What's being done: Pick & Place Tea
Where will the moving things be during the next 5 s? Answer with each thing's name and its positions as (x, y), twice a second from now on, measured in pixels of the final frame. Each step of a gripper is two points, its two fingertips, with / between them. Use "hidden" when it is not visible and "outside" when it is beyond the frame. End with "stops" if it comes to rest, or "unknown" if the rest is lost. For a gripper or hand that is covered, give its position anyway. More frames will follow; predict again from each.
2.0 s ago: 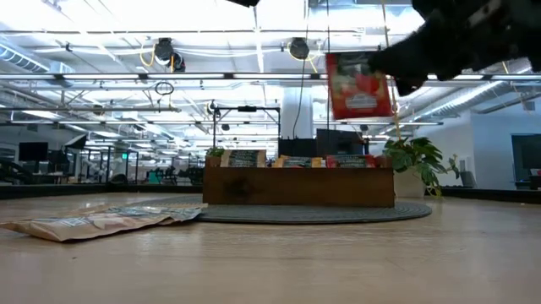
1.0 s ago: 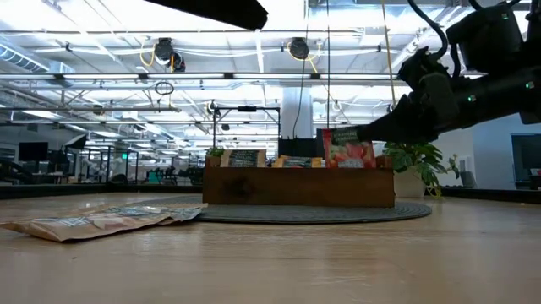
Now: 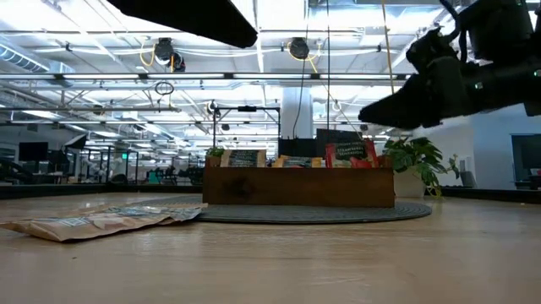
beige tea packet: (85, 224) (85, 224) (85, 224) (85, 224) (85, 224) (85, 224) (99, 220) (126, 216) (156, 215) (169, 214) (178, 213)
left gripper: (249, 46)/(256, 38) (251, 57)/(259, 49) (246, 62)/(255, 54) (189, 98)/(200, 89) (119, 142)/(132, 132) (49, 185)/(64, 175) (50, 223)/(66, 211) (81, 228)/(95, 217) (118, 227)/(131, 216) (132, 227)/(144, 217) (140, 228)/(152, 217)
right gripper: (358, 117)/(363, 114) (337, 113)/(342, 110) (336, 143)/(340, 141) (312, 148)/(324, 147) (280, 143)/(303, 145) (248, 139)/(282, 142) (242, 128)/(281, 136) (234, 144)/(281, 154) (221, 186)/(283, 195) (225, 196)/(271, 205) (232, 197)/(256, 207)

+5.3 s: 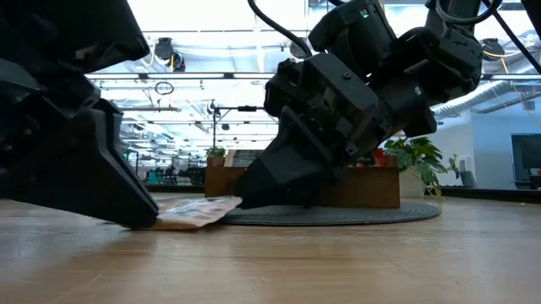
beige tea packet: (183, 213) (192, 208) (203, 202) (218, 189) (233, 176) (245, 166) stops
left gripper: (145, 228)/(157, 218) (151, 228)/(163, 218) (152, 226)/(165, 216) (137, 214)/(151, 204) (122, 203)/(138, 192) (110, 193)/(127, 181) (112, 188)/(128, 177) (115, 184)/(129, 172) (153, 166)/(166, 155) (246, 128)/(257, 118) (321, 97)/(330, 88)
right gripper: (236, 198)/(247, 208) (231, 194)/(238, 201) (229, 189)/(234, 192) (240, 177)/(243, 179) (250, 165)/(253, 165) (266, 147)/(270, 145) (310, 100)/(314, 98) (353, 53)/(358, 51) (379, 25)/(385, 23) outside outside

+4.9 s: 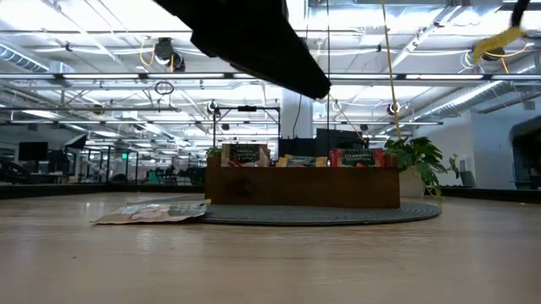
red strawberry tea packet: hidden hidden (467, 234) (467, 234) (467, 234) (456, 232) (443, 232) (440, 236) (457, 230) (467, 225) (465, 223)
left gripper: (320, 97)/(329, 89) (326, 97)/(335, 87) (331, 96)/(340, 86) (346, 141)/(356, 131) (368, 196)/(380, 187) (377, 217)/(388, 209) (382, 214)/(392, 205) (386, 198)/(398, 189) (402, 228)/(415, 218) (417, 242)/(430, 231) (420, 241)/(433, 230)
right gripper: outside outside (436, 177)/(429, 153) (467, 183)/(442, 152) (491, 198)/(456, 156) (507, 226)/(460, 179) (534, 239)/(469, 193) (509, 230)/(475, 191) (479, 222)/(466, 197) (455, 210)/(464, 204) (425, 198)/(466, 213)

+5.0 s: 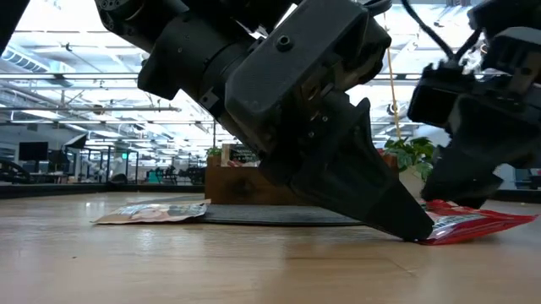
red strawberry tea packet: (465, 223) (465, 223) (470, 223) (473, 223) (473, 223) (475, 224) (478, 226) (480, 228) (481, 230) (484, 231) (484, 219)
left gripper: (420, 241)/(433, 230) (419, 241)/(432, 230) (423, 241)/(436, 230) (426, 241)/(439, 230) (427, 241)/(440, 230) (427, 241)/(440, 230) (428, 241)/(440, 230) (429, 242)/(441, 230) (430, 242)/(442, 230) (436, 244)/(448, 231) (399, 229)/(412, 209)
right gripper: (425, 198)/(466, 213) (429, 197)/(482, 212) (440, 199)/(485, 213) (447, 200)/(485, 209) (445, 191)/(467, 189) (444, 191)/(448, 187) (447, 201)/(436, 202) (449, 208)/(433, 210) (451, 214)/(436, 213) (456, 217)/(441, 214) (462, 193)/(451, 190)

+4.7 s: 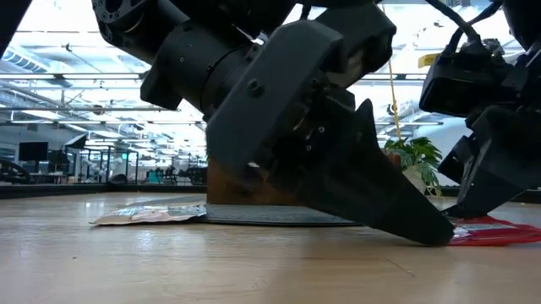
red strawberry tea packet: (485, 231) (482, 211) (392, 131) (362, 134) (362, 153) (362, 162) (362, 165) stops
left gripper: (440, 246)/(453, 233) (372, 218)/(385, 194) (338, 228)/(353, 203) (338, 229)/(352, 203) (336, 230)/(349, 204) (327, 224)/(340, 199) (292, 202)/(305, 182) (241, 174)/(258, 159) (190, 145)/(210, 136) (142, 156)/(164, 144) (114, 183)/(133, 167)
right gripper: (461, 217)/(445, 214) (463, 177)/(455, 174) (407, 95)/(412, 94) (378, 110)/(381, 107) (379, 132)/(382, 129) (375, 130)/(380, 128) (368, 114)/(373, 111) (360, 97)/(366, 95) (353, 81)/(359, 78) (354, 95)/(362, 80) (359, 120)/(365, 91)

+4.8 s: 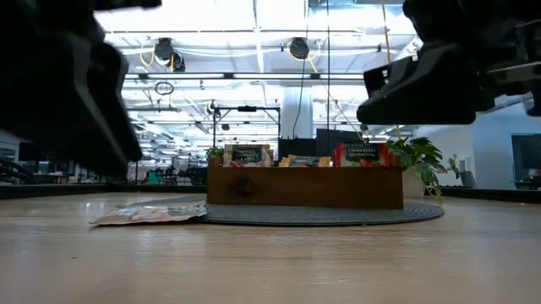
beige tea packet: (151, 215) (151, 215) (151, 215) (155, 215) (172, 220) (188, 223) (194, 225) (197, 224) (207, 223) (216, 222) (225, 220)
left gripper: (115, 178)/(137, 160) (112, 189)/(127, 177) (111, 201)/(121, 193) (117, 212)/(127, 207) (122, 222)/(135, 209) (120, 230)/(138, 211) (104, 218)/(132, 200) (130, 179)/(165, 168) (135, 256)/(172, 228) (144, 255)/(178, 231) (152, 254)/(185, 233)
right gripper: (358, 116)/(369, 89) (360, 126)/(360, 95) (361, 133)/(353, 100) (362, 134)/(353, 100) (365, 135)/(354, 103) (368, 136)/(354, 105) (350, 142)/(343, 112) (271, 171)/(292, 151) (245, 184)/(262, 183) (247, 189)/(263, 192) (249, 193)/(264, 200)

